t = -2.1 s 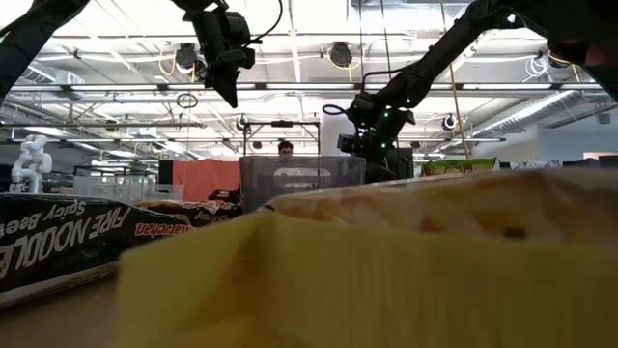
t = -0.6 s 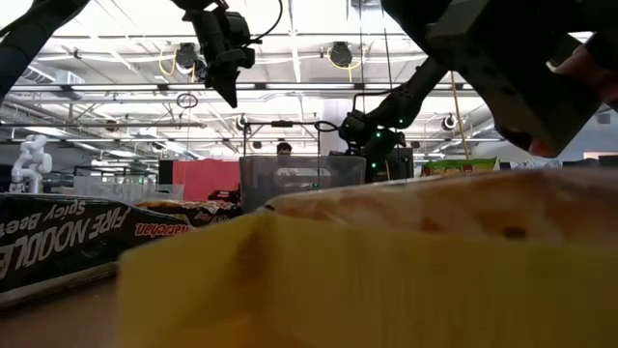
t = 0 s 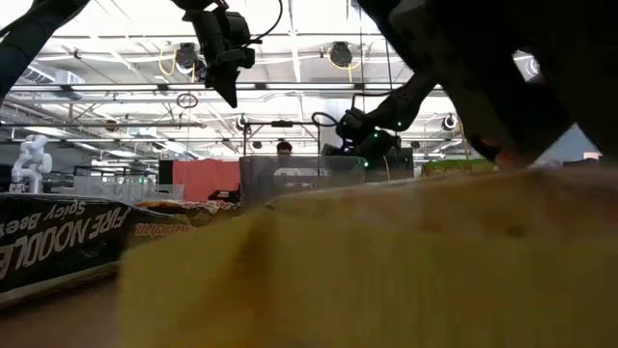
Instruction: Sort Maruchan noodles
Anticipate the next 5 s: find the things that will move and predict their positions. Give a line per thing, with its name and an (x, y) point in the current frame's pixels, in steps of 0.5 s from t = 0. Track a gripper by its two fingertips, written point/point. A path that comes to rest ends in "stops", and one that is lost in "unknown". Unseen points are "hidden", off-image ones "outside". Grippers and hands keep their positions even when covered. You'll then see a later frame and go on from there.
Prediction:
green and pink noodle packet: hidden hidden hidden hidden (351, 179) (371, 165) (385, 152) (401, 143) (423, 146) (426, 151) (427, 164)
robot's right gripper: (320, 208)/(320, 208) (328, 212)/(328, 212) (335, 196)/(335, 196) (344, 173)/(344, 173) (352, 150)/(352, 150) (364, 138)/(364, 138) (377, 122)/(377, 122) (402, 113)/(402, 113) (426, 117)/(426, 117) (428, 124)/(428, 124) (444, 142)/(444, 142)

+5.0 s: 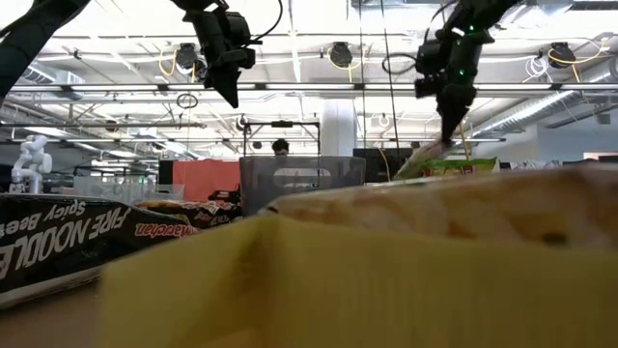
yellow noodle packet: (377, 266) (377, 266) (377, 266) (377, 266) (377, 266) (377, 266) (377, 266) (377, 266) (377, 266) (381, 265) (400, 264)
robot's left gripper: (237, 107)/(237, 107) (237, 107)/(237, 107) (244, 105)/(244, 105) (244, 105)/(244, 105) (244, 105)/(244, 105) (255, 105)/(255, 105) (327, 96)/(327, 95) (376, 87)/(376, 87) (396, 116)/(397, 116) (412, 134)/(412, 134) (412, 140)/(412, 140)
robot's right gripper: (444, 142)/(444, 142) (466, 161)/(466, 161) (470, 151)/(470, 151) (438, 143)/(438, 143) stops

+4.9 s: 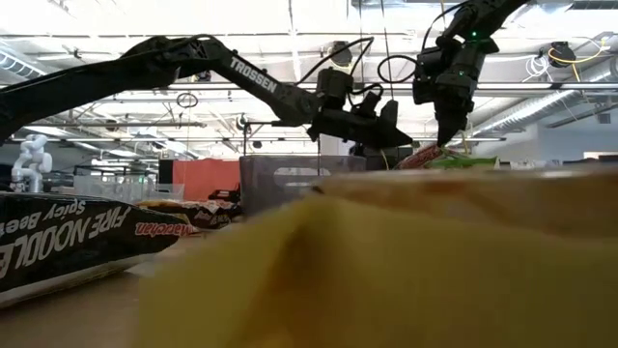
yellow noodle packet: (398, 263) (407, 268) stops
robot's left gripper: (413, 139)/(413, 139) (418, 139)/(418, 138) (420, 160)/(420, 159) (422, 161)/(422, 161) (422, 161)/(422, 161) (422, 160)/(423, 160) (422, 114)/(422, 113) (356, 63)/(357, 62) (270, 54)/(271, 54) (216, 6)/(216, 5) (104, 19)/(104, 19)
robot's right gripper: (439, 147)/(439, 147) (439, 147)/(439, 147) (439, 147)/(439, 147) (439, 147)/(439, 147) (437, 142)/(437, 142) (434, 111)/(434, 111) (436, 100)/(436, 100) (438, 92)/(438, 92) (436, 58)/(436, 58) (423, 39)/(423, 39) (408, 19)/(408, 19)

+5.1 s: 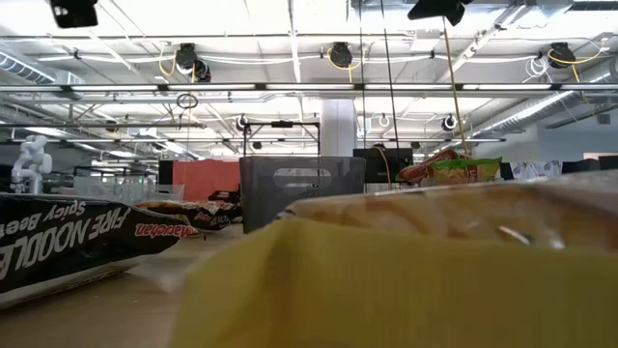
black and white noodle packet: (182, 217) (182, 217) (182, 217) (182, 217) (182, 217) (180, 215) (176, 205) (182, 216) (185, 186) (205, 143) (251, 95)
robot's left gripper: (95, 25)/(95, 25) (98, 80)/(98, 80) (91, 120)/(91, 119) (81, 159)/(80, 152) (104, 193)/(96, 192) (114, 216)/(105, 218) (112, 240)/(110, 241) (130, 216)/(130, 216) (154, 147)/(154, 147) (199, 96)/(199, 96) (247, 55)/(247, 55)

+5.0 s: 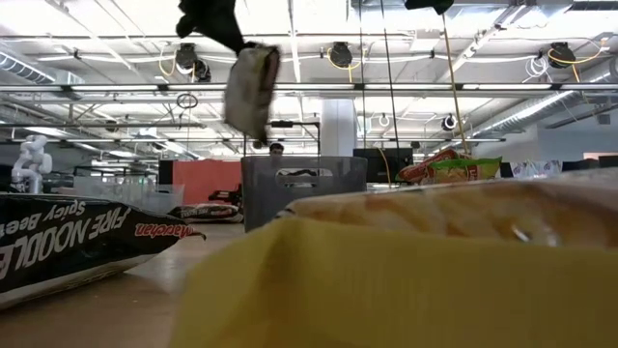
black and white noodle packet: (251, 95) (299, 95) (327, 110) (340, 117) (352, 126) (344, 134) (350, 133) (384, 131) (392, 133) stops
gray plastic bin: (304, 194) (304, 194) (305, 194) (314, 194) (328, 193) (349, 192) (353, 191) (357, 191) (368, 191) stops
robot's left gripper: (247, 55)/(247, 55) (290, 54)/(290, 54) (314, 71)/(314, 71) (323, 71)/(323, 71) (328, 79)/(328, 79) (325, 86)/(325, 86) (329, 84)/(329, 84) (368, 79)/(368, 79) (371, 83)/(371, 83) stops
robot's right gripper: (406, 6)/(406, 6) (406, 6)/(406, 6) (405, 5)/(405, 5) (405, 5)/(405, 5) (405, 5)/(405, 5) (403, 2)/(403, 2) (407, 18)/(407, 18) (401, 41)/(401, 41) (423, 51)/(423, 51) (470, 54)/(470, 54) (463, 77)/(454, 84)

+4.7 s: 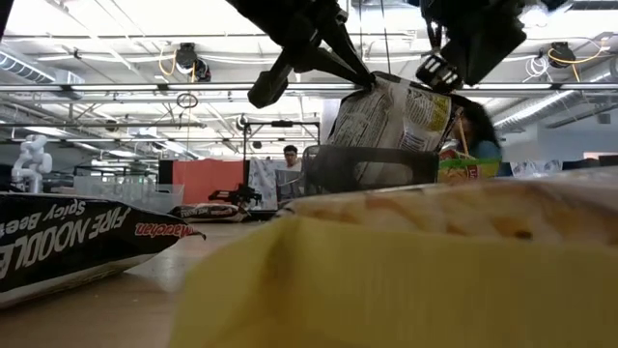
black and white noodle packet: (392, 135) (392, 135) (392, 135) (393, 136) (394, 137) (393, 139) (392, 142) (391, 145) (384, 145) stops
robot's left gripper: (371, 84)/(371, 84) (371, 83)/(371, 83) (368, 86)/(368, 86) (368, 88)/(368, 88) (368, 87)/(368, 87) (355, 98)/(355, 98) (354, 99)/(360, 92) (354, 100)/(360, 91) (339, 93)/(345, 85) (308, 100)/(312, 93) (278, 137)/(282, 134)
robot's right gripper: (470, 82)/(469, 83) (460, 75)/(447, 86) (463, 89)/(450, 102) (454, 94)/(446, 101) (447, 95)/(447, 95) (444, 93)/(444, 93) (433, 93)/(433, 93) (423, 89)/(414, 97) (418, 87)/(407, 95) (403, 99)/(395, 105) (398, 95)/(392, 101)

